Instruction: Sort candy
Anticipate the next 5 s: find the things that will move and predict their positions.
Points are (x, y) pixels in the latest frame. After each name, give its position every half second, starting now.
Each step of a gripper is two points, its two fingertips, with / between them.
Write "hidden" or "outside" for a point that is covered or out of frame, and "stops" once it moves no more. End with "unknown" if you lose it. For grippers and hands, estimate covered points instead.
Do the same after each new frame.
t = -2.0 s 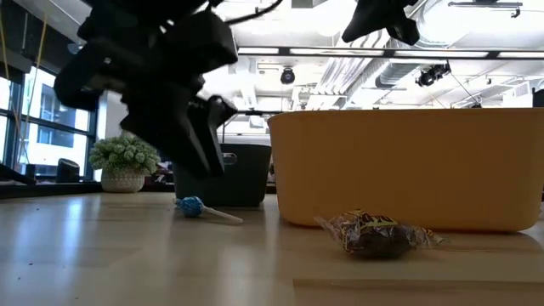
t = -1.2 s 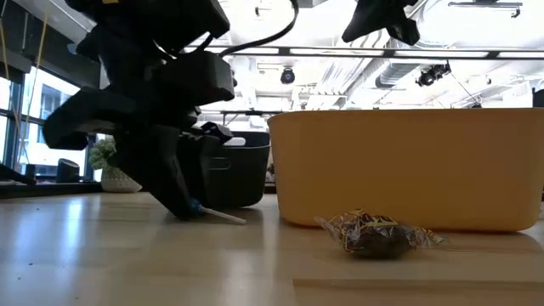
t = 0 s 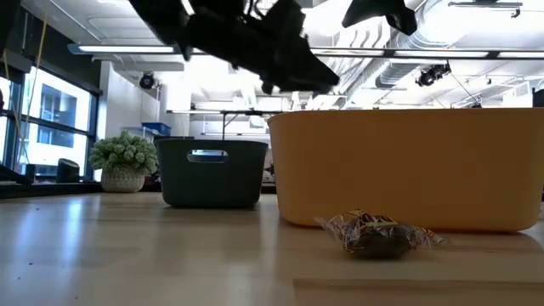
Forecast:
blue lollipop: (323, 88) (330, 80) (330, 88) (334, 88) hidden hidden hidden hidden hidden hidden hidden
robot's left gripper: (331, 86)/(338, 80) (337, 87)/(348, 76) (333, 87)/(345, 83) (335, 85)/(346, 81) (279, 86)/(285, 82) (228, 81)/(236, 68) (196, 114)/(210, 102) (147, 139)/(158, 135) (148, 138)/(159, 135) (157, 108)/(169, 101) (175, 86)/(189, 75)
robot's right gripper: (343, 26)/(343, 26) (343, 30)/(343, 30) (334, 81)/(334, 81) (340, 86)/(340, 86) (360, 88)/(360, 88) (391, 121)/(392, 121) (387, 173)/(404, 174) (386, 190)/(403, 191) (388, 197)/(391, 197) (372, 161)/(375, 161) (338, 108)/(338, 108)

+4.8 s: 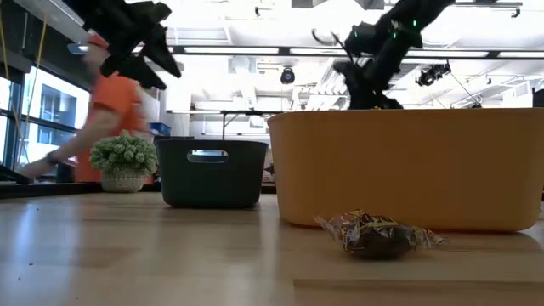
robot's left gripper: (165, 89)/(180, 78) (180, 93)/(193, 82) (183, 92)/(195, 79) (182, 93)/(194, 81) (182, 93)/(194, 81) (182, 94)/(194, 81) (183, 93)/(193, 81) (183, 95)/(193, 83) (183, 94)/(194, 82) (189, 75)/(197, 64) (196, 64)/(206, 54)
robot's right gripper: (347, 123)/(348, 123) (340, 119)/(341, 120) (354, 126)/(365, 130) (419, 177)/(439, 174) (429, 186)/(448, 186) (443, 184)/(460, 183) (446, 185)/(463, 186) (444, 202)/(461, 202) (455, 200)/(460, 199) (419, 156)/(423, 156) (354, 129)/(359, 133)

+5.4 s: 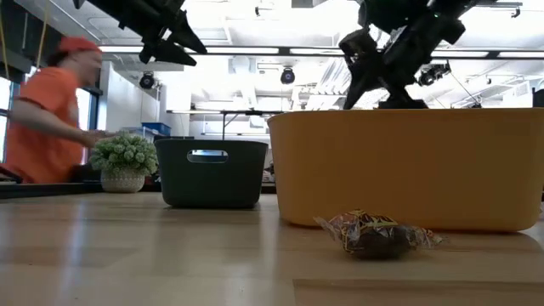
robot's left gripper: (197, 64)/(206, 53) (197, 64)/(206, 53) (198, 63)/(207, 52) (172, 41)/(180, 30) (150, 35)/(157, 20) (142, 39)/(151, 26) (138, 40)/(146, 29) (127, 57)/(134, 47) (119, 60)/(126, 49) (117, 48)/(124, 36) (119, 46)/(125, 34)
robot's right gripper: (344, 115)/(362, 133) (394, 127)/(415, 128) (426, 169)/(432, 170) (429, 176)/(429, 176) (444, 194)/(444, 194) (431, 194)/(431, 194) (439, 177)/(439, 177) (453, 186)/(453, 186) (449, 192)/(449, 192) (425, 177)/(425, 177) (441, 179)/(441, 179)

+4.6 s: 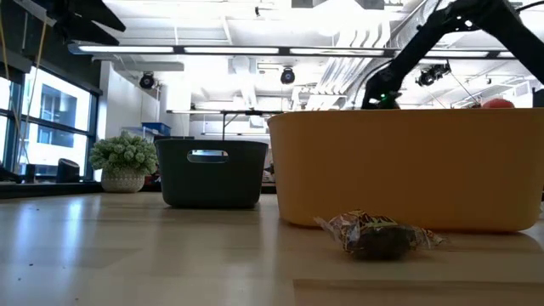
robot's left gripper: (120, 45)/(126, 32) (118, 48)/(124, 35) (113, 54)/(121, 41) (114, 53)/(121, 40) (115, 52)/(120, 36) (115, 52)/(121, 36) (114, 53)/(121, 36) (112, 55)/(122, 40) (112, 55)/(123, 40) (112, 56)/(123, 41) (113, 58)/(125, 44)
robot's right gripper: (431, 174)/(431, 174) (443, 182)/(443, 182) (445, 195)/(445, 195) (428, 180)/(428, 180) (435, 165)/(435, 165) (397, 175)/(397, 175) (398, 158)/(398, 158) (449, 165)/(449, 165) (441, 177)/(457, 176) (449, 202)/(470, 199) (451, 205)/(457, 204)

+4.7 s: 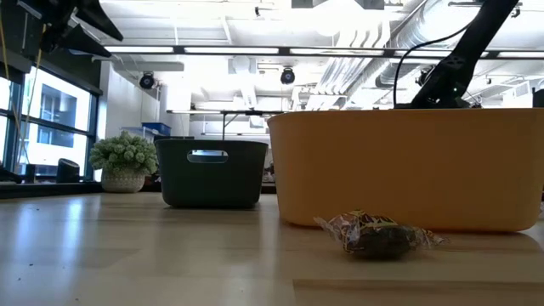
orange bin: (409, 169) (409, 169) (409, 169) (409, 169) (409, 169) (409, 169) (409, 169) (417, 168) (417, 168) (421, 167) (424, 167)
reddish-brown bin: hidden hidden hidden hidden hidden hidden hidden (416, 106) (375, 124) (340, 143) (324, 165)
robot's left gripper: (112, 56)/(123, 41) (113, 58)/(125, 44) (112, 58)/(125, 45) (114, 56)/(127, 43) (125, 55)/(139, 42) (140, 74)/(155, 61) (155, 73)/(165, 58) (155, 62)/(164, 45) (165, 49)/(173, 30) stops
robot's right gripper: (450, 202)/(468, 200) (441, 200)/(442, 200) (359, 130)/(359, 130) (352, 120)/(355, 124) (409, 128)/(421, 136) (517, 147)/(524, 147) outside outside outside (519, 162)/(516, 161) (461, 142)/(460, 141)

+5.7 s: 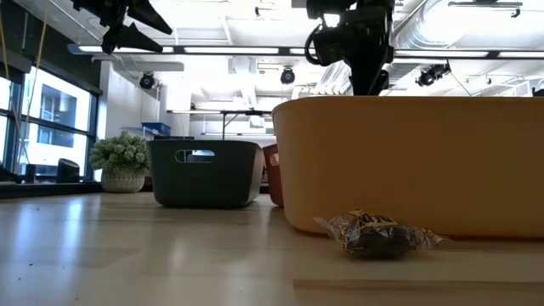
orange bin: (424, 167) (424, 167) (424, 167) (424, 167) (424, 167) (424, 167) (424, 167) (424, 167) (426, 162) (428, 157) (429, 152)
robot's left gripper: (163, 50)/(172, 34) (162, 52)/(171, 36) (166, 57)/(175, 42) (168, 61)/(178, 47) (168, 61)/(178, 47) (171, 57)/(180, 43) (184, 32)/(191, 12) outside (215, 17)/outside (232, 18)/outside outside
robot's right gripper: (360, 106)/(363, 115) (480, 88)/(476, 101) outside outside outside outside (425, 81)/(425, 81) (362, 120)/(369, 128) (430, 94)/(446, 117) (516, 181)/(536, 185) (515, 230)/(534, 227)

